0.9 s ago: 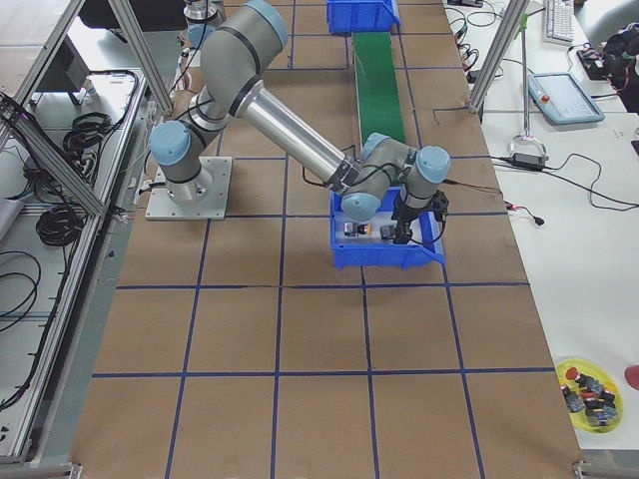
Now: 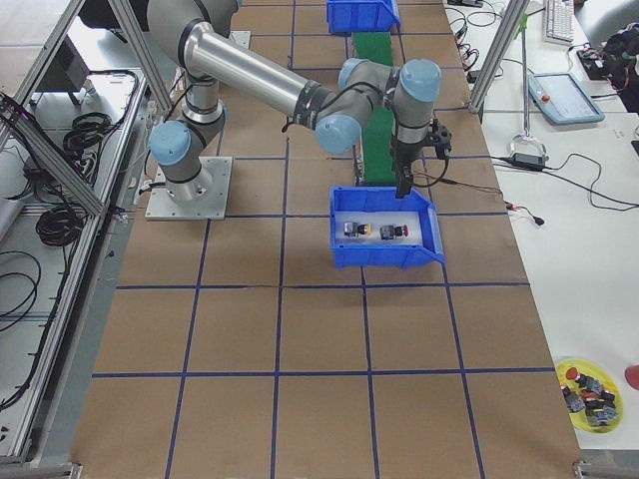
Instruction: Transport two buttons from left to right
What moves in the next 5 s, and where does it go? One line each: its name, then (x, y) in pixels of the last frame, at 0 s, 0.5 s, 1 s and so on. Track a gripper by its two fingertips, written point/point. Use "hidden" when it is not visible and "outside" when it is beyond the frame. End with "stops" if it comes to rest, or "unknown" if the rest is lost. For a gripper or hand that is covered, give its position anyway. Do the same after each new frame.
robot's right gripper: (397, 170)/(400, 196) (385, 106)/(387, 128) (351, 51)/(354, 69) (342, 46)/(346, 64) (327, 54)/(329, 72) stops

